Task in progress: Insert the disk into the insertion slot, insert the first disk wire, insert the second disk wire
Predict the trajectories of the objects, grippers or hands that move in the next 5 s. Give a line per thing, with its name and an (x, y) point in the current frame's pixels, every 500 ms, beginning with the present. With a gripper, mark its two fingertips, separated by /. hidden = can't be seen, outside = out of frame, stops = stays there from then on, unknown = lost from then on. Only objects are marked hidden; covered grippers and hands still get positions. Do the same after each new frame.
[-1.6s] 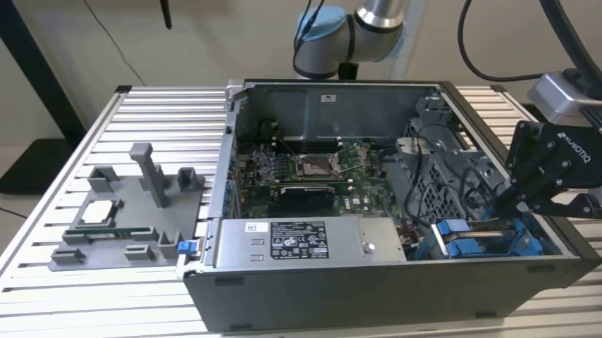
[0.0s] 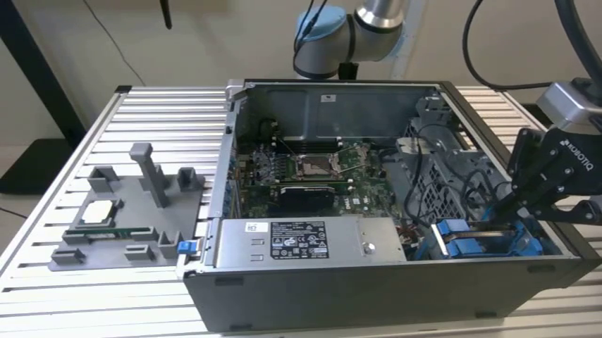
gripper: (503, 213)/(503, 213) (502, 214)/(502, 214) (502, 214)/(502, 214) (502, 214)/(502, 214) (501, 214)/(501, 214) (501, 215)/(501, 215) (499, 216)/(499, 216) (492, 184)/(523, 241) (498, 175)/(532, 232) (506, 163)/(543, 221) (511, 153)/(550, 211)

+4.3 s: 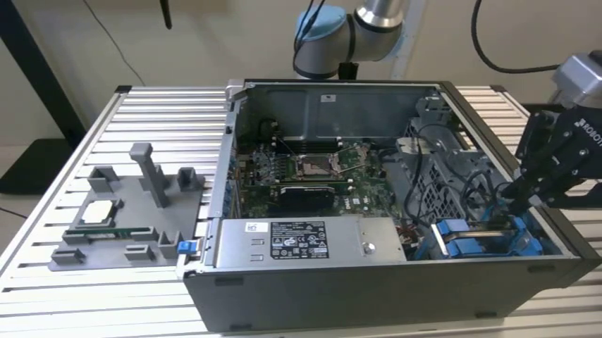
gripper: (503, 167)/(539, 225) (510, 156)/(549, 214) (509, 150)/(548, 208) (509, 151)/(549, 208) (514, 152)/(556, 208) (518, 154)/(563, 209) (518, 157)/(564, 210) (514, 153)/(560, 205) stops

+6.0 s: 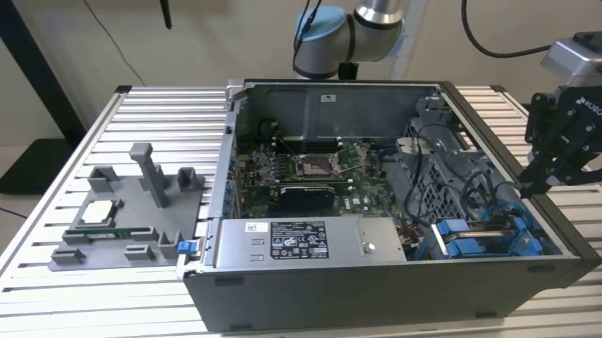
gripper: (515, 154)/(561, 206) (515, 156)/(561, 208) (514, 158)/(560, 209) (513, 159)/(559, 211) (513, 159)/(559, 211) (528, 190)/(528, 190) (528, 190)/(528, 190) (528, 187)/(528, 187) (523, 184)/(523, 184) (517, 181)/(517, 181) (509, 178)/(509, 178)

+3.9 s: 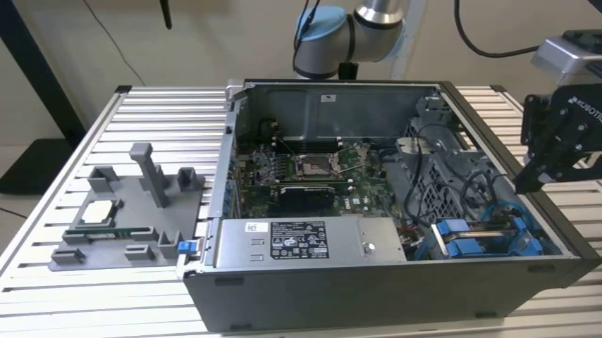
gripper: (524, 185)/(524, 185) (518, 181)/(518, 181) (511, 179)/(511, 179) (502, 179)/(502, 179) (492, 179)/(492, 179) (488, 182)/(488, 182) (488, 188)/(488, 188) (490, 195)/(490, 195) (492, 202)/(492, 202) stops

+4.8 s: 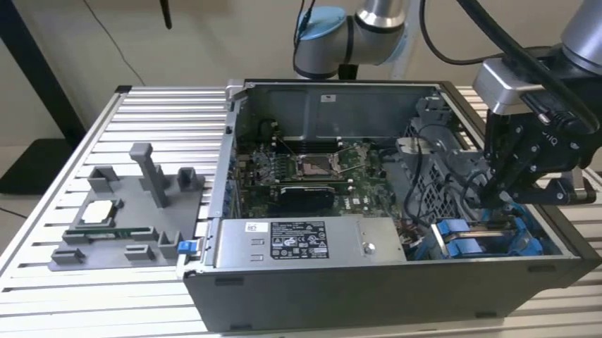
gripper: (490, 200)/(490, 200) (489, 200)/(489, 200) (486, 203)/(486, 203) (485, 208)/(485, 208) (486, 209)/(486, 209) (489, 208)/(489, 208) (493, 209)/(493, 209) (493, 210)/(493, 210) (491, 212)/(491, 212) stops

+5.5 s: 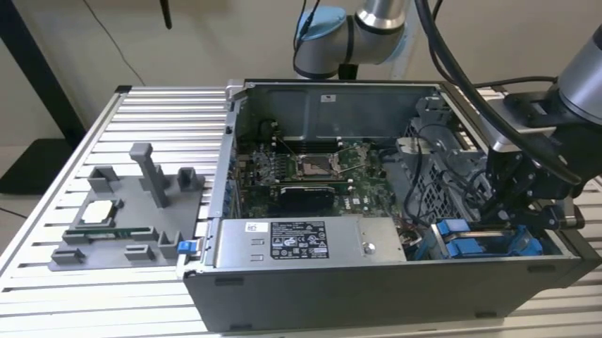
gripper: (490, 215)/(490, 215) (490, 216)/(490, 216) (489, 216)/(489, 216) (489, 217)/(489, 217) (488, 218)/(488, 218) (487, 219)/(487, 219) (477, 188)/(508, 246) (479, 184)/(511, 242) (484, 176)/(517, 236) (488, 169)/(523, 229) (493, 161)/(530, 221)

